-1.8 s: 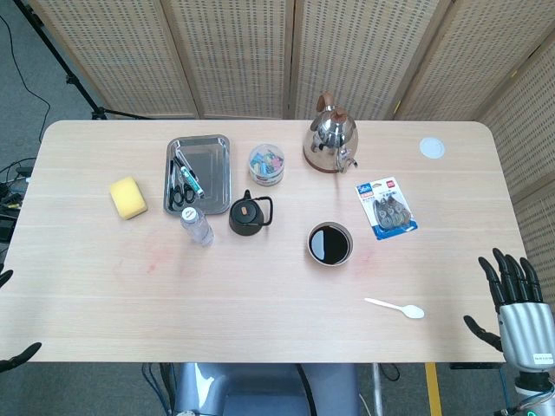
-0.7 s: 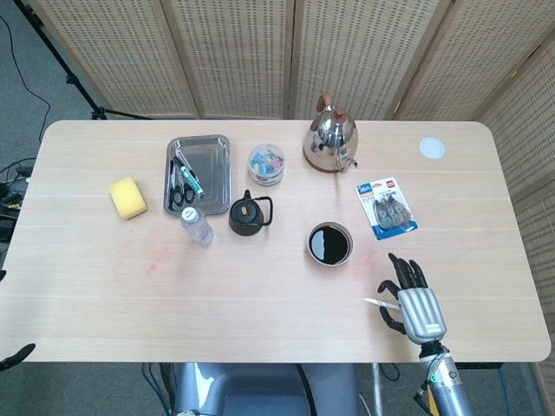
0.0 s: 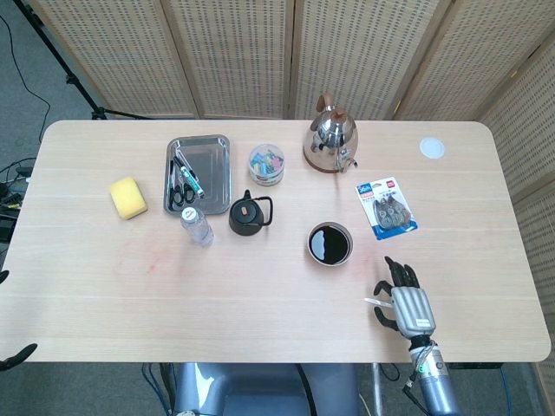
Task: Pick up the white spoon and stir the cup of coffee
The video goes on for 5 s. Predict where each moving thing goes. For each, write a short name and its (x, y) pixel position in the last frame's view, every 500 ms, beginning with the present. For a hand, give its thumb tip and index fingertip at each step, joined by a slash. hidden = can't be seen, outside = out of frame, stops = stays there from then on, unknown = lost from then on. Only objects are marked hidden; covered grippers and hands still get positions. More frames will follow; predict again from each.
white plastic spoon: (397, 308) (397, 308) (397, 308) (397, 308) (397, 308) (397, 305) (397, 301) (390, 289) (363, 265) (334, 243) (323, 239)
right robot hand: (376, 307)/(375, 294) (370, 306)/(369, 296) (370, 305)/(369, 298) (369, 304)/(368, 298) (369, 303)/(368, 298) (369, 303)/(369, 299) (369, 304)/(369, 300) (366, 293)/(365, 288) (345, 267)/(344, 261) (319, 243)/(317, 238) (309, 238)/(307, 232)

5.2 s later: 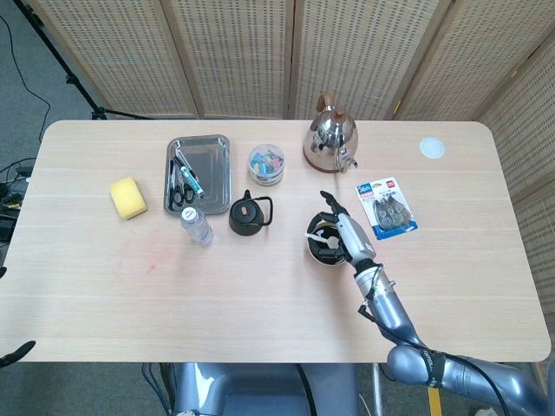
left robot hand: (35, 342)/(6, 268) (36, 340)/(8, 265) (39, 338)/(12, 265) (44, 338)/(19, 265) (45, 339)/(19, 266) (42, 338)/(15, 264) (45, 340)/(21, 266) (44, 337)/(20, 264) (50, 337)/(29, 264) (51, 337)/(29, 264) (46, 337)/(23, 264)
right robot hand: (310, 238)/(308, 233) (306, 240)/(304, 235) (310, 232)/(309, 227) (321, 232)/(320, 227) (312, 240)/(310, 235) (309, 235)/(307, 230) (318, 242)/(315, 236) (318, 231)/(316, 225) (327, 234)/(325, 228) (324, 240)/(322, 235) (324, 232)/(322, 226)

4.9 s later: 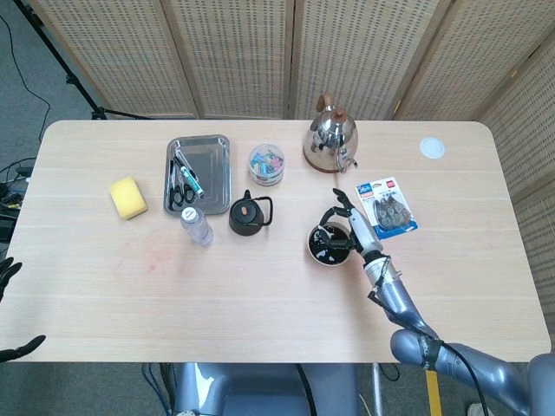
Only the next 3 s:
white plastic spoon: (328, 234) (339, 244) (327, 243) (338, 238) (335, 246) (334, 238) (325, 253)
right robot hand: (321, 230)/(319, 224) (335, 240)/(334, 235) (322, 239)/(320, 233) (335, 232)/(333, 227) (329, 242)/(326, 236) (328, 232)/(326, 227) (332, 249)/(339, 204)

